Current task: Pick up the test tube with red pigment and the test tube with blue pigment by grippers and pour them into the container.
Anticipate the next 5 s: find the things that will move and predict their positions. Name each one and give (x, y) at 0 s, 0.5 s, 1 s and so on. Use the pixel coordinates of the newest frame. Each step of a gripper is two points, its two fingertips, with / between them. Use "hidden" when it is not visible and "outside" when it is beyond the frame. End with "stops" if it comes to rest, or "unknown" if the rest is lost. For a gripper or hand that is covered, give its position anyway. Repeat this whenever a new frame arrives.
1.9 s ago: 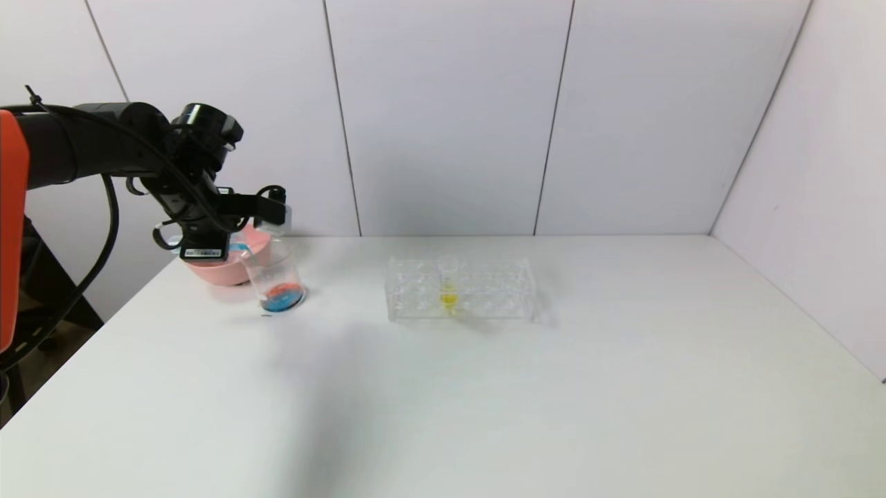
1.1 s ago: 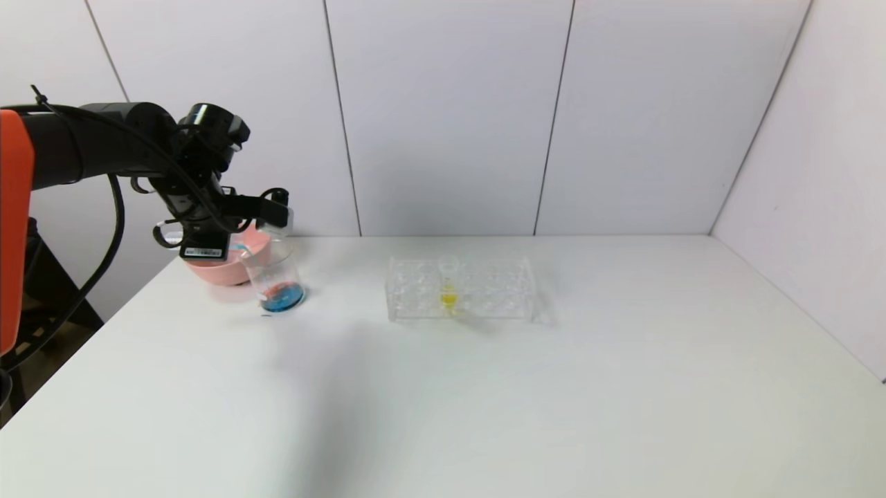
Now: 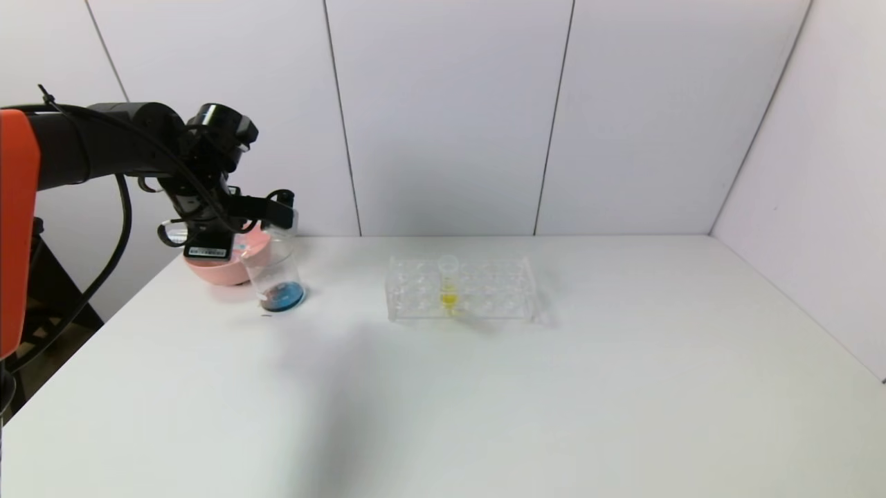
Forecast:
clear test tube with blue pigment: (213, 241) (213, 239) (215, 238) (221, 220) (213, 187) (209, 147) (209, 165) (216, 193) (225, 222) (228, 230) (241, 235)
robot's left gripper: (226, 235)/(224, 247) (225, 234)/(223, 247) (227, 232)/(226, 245) (237, 214)/(243, 226) (223, 173)/(237, 180) (206, 133)/(222, 135) (201, 149)/(216, 150) (209, 187)/(223, 187) (221, 205)/(233, 205) (212, 208)/(243, 208) (190, 195)/(248, 195)

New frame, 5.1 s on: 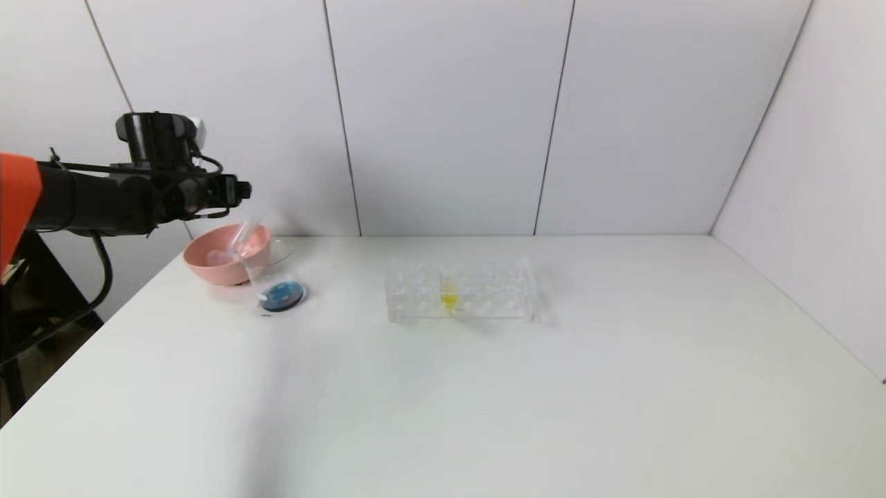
robot's left gripper: (187, 191)/(246, 191) (142, 157)/(219, 162) (29, 82)/(143, 100) outside/(46, 164) outside outside outside outside outside stops

